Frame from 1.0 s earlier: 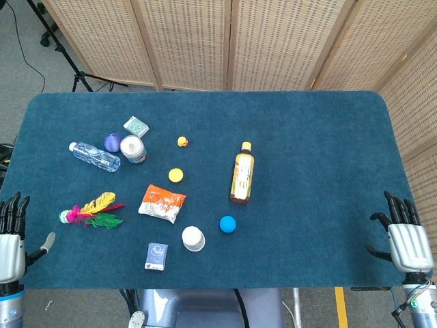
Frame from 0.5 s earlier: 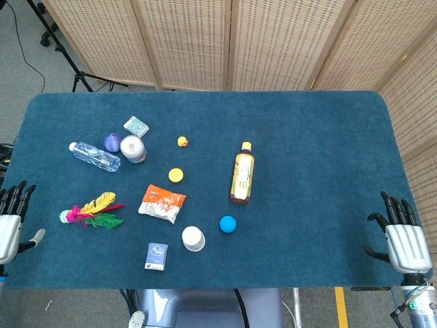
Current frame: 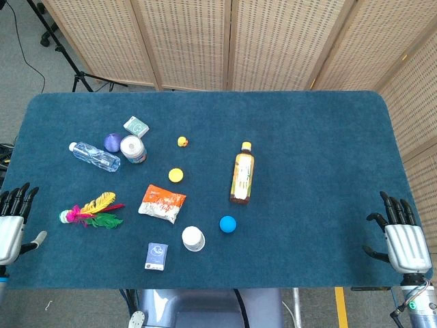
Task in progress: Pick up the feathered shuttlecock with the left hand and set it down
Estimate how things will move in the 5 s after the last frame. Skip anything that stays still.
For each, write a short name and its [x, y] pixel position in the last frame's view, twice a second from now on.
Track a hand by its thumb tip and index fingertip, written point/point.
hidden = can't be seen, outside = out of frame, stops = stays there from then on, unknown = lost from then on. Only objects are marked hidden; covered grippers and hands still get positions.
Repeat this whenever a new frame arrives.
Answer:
colorful feathered shuttlecock: [92, 211] [92, 211] [92, 211] [92, 211] [92, 211] [92, 212] [88, 201] [92, 191] [98, 180] [100, 173] [107, 192]
left robot hand: [46, 232]/[38, 188] [51, 232]/[46, 192] [67, 226]/[68, 199] [94, 215]/[94, 192] [110, 210]/[110, 193] [108, 208]/[107, 196] [108, 202]/[102, 206] [109, 196]/[102, 203] [115, 187]/[108, 194] [111, 177]/[104, 186] [111, 193]/[104, 201]
right robot hand: [363, 247]/[367, 219] [362, 248]/[366, 219] [361, 249]/[364, 220] stops

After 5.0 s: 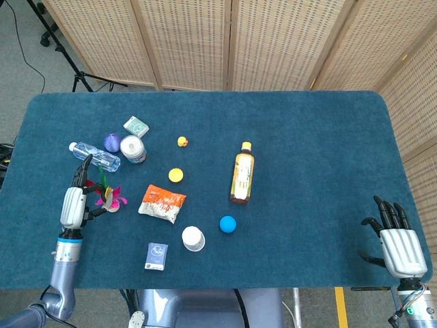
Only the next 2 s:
colorful feathered shuttlecock: [107, 192] [109, 193] [102, 199] [99, 199] [85, 212]
left robot hand: [111, 193]/[104, 201] [115, 197]/[104, 164] [121, 200]/[102, 155] [95, 208]/[92, 165] [61, 236]/[64, 191]

